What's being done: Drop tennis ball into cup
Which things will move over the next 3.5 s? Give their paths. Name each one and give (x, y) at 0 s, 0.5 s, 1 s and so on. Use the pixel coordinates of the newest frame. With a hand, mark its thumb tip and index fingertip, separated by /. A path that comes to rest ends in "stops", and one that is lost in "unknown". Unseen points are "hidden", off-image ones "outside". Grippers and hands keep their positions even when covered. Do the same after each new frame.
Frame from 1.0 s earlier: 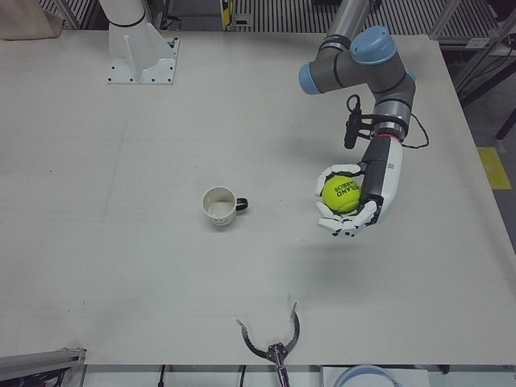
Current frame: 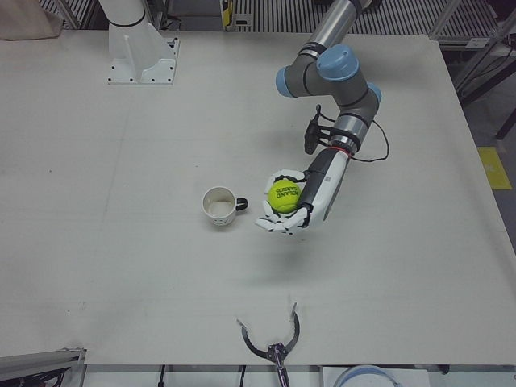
yellow tennis ball: (285, 196) (250, 193) (219, 192) (219, 198) (220, 204) (221, 210) stops
white five-fingered robot hand: (266, 192)/(264, 202) (233, 187)/(231, 198) (203, 183)/(201, 195) (200, 180)/(194, 203) (196, 177)/(188, 211) (204, 177)/(193, 219) (258, 192)/(250, 230) (297, 202)/(290, 239)

